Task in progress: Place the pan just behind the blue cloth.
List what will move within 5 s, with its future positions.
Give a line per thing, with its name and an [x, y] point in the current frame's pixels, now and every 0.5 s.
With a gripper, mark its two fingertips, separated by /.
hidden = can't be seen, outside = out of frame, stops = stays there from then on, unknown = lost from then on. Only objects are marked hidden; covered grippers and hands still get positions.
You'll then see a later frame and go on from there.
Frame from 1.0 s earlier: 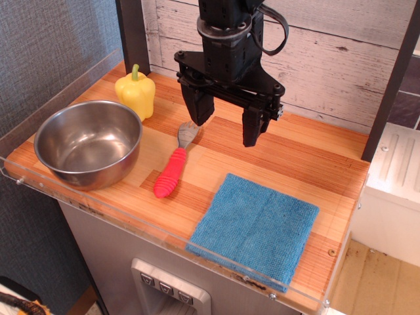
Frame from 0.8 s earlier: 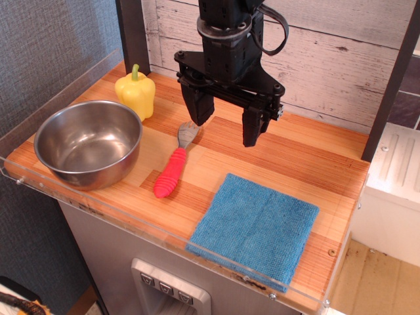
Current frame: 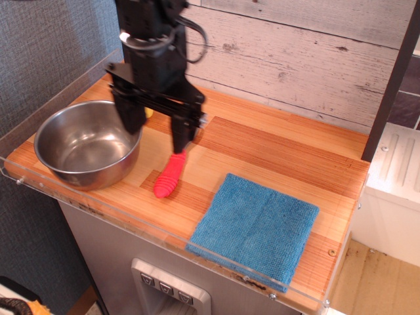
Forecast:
stainless steel bowl: [89, 145] [89, 145] [89, 145] [86, 145] [84, 145] [101, 133] [131, 114] [216, 114] [266, 124] [269, 128] [272, 132]
black robot gripper: [132, 133]/[178, 153] [107, 143]/[150, 163] [102, 148]/[144, 169] [108, 152]/[136, 166] [114, 156]/[128, 164] [134, 139]/[142, 144] [163, 108]/[171, 113] [248, 110]/[256, 114] [297, 121]/[306, 127] [264, 110]/[288, 120] [231, 99]/[270, 113]

